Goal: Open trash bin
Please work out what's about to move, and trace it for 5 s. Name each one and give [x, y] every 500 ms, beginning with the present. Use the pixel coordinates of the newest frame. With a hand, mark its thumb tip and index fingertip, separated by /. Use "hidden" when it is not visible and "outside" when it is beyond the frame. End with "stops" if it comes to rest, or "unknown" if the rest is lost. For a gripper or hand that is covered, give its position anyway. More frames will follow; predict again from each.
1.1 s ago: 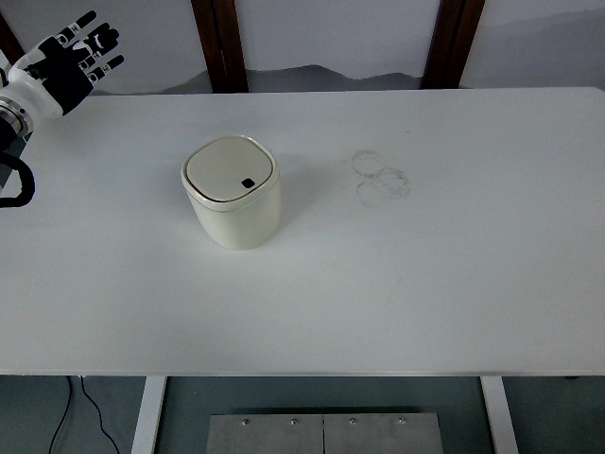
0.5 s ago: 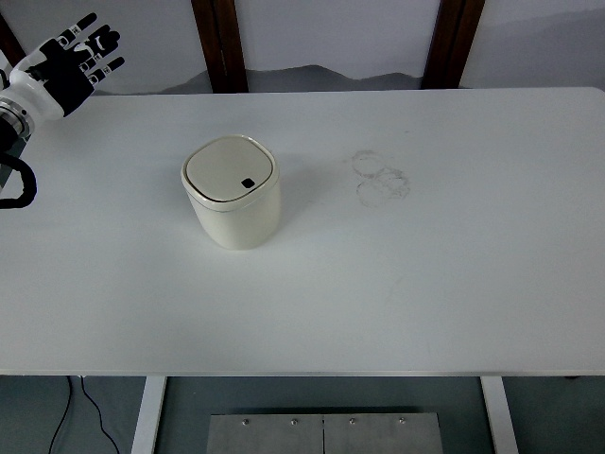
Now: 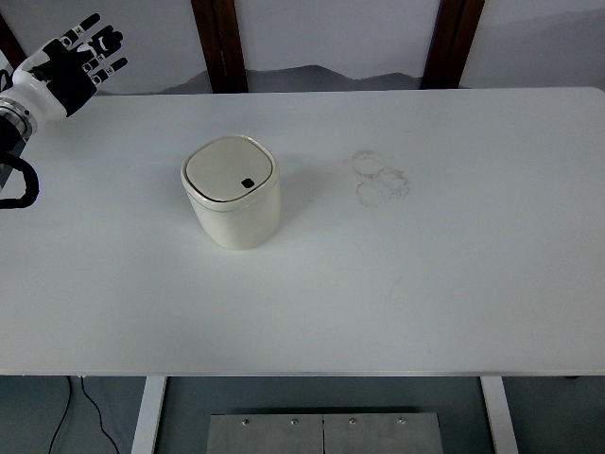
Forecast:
cream trash bin with lid: [233, 192] [233, 192] [233, 192] [233, 192] [233, 192] [233, 192] [233, 192] [233, 192] [236, 192] [248, 191] [251, 186]
black and white robot hand: [120, 36]/[98, 16] [120, 38]/[96, 18] [159, 27]/[136, 10] [206, 41]/[187, 13] [246, 88]/[233, 45] [275, 144]/[271, 93] [265, 165]/[263, 112] [264, 181]/[261, 131] [265, 184]/[262, 135] [262, 181]/[258, 132] [261, 154]/[258, 103]

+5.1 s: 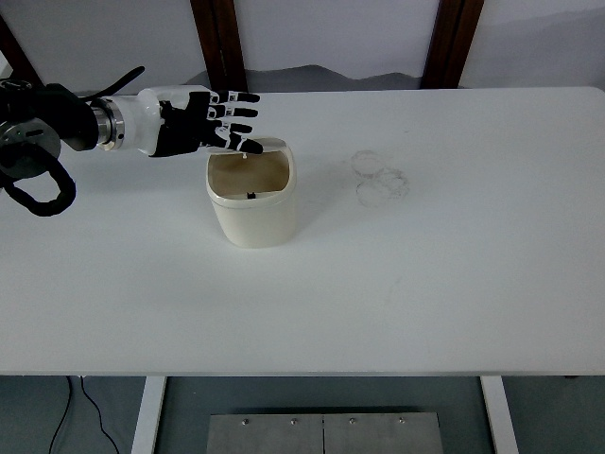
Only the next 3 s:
cream trash bin with lid: [251, 185] [251, 173] stops
black and white robot hand: [261, 149]/[258, 98] [219, 92]/[210, 42] [176, 48]/[163, 7] [127, 0]/[111, 0] [95, 3]/[73, 0] [82, 13]/[59, 3] [76, 20]/[56, 8]

